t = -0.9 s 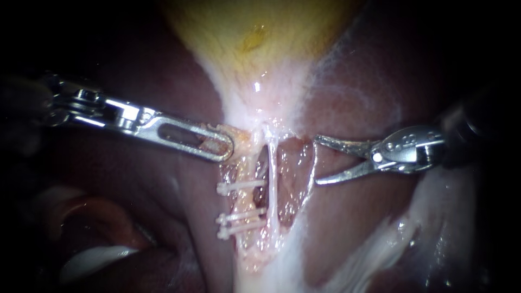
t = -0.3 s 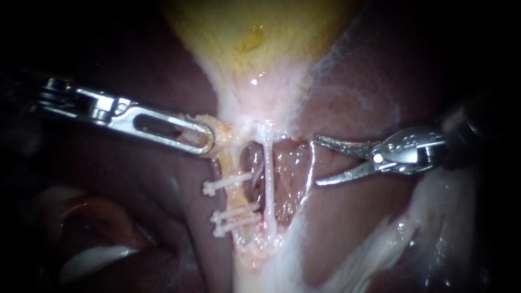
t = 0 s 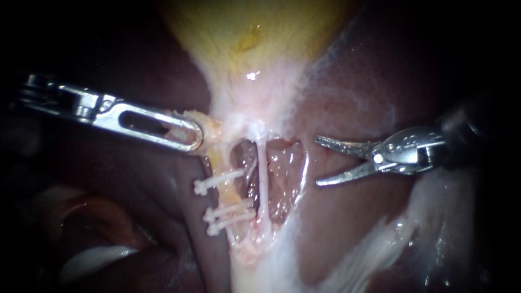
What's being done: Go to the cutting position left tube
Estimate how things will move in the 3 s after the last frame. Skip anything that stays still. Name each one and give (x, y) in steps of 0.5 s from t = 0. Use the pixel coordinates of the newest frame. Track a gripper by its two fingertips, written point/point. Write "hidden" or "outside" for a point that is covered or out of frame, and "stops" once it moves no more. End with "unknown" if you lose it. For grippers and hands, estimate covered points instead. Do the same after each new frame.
right gripper: (316, 139)/(316, 183) (295, 146)/(298, 193) (271, 168)/(271, 209) (255, 172)/(254, 213) (239, 176)/(236, 217) (229, 179)/(223, 219) (220, 182)/(211, 222)

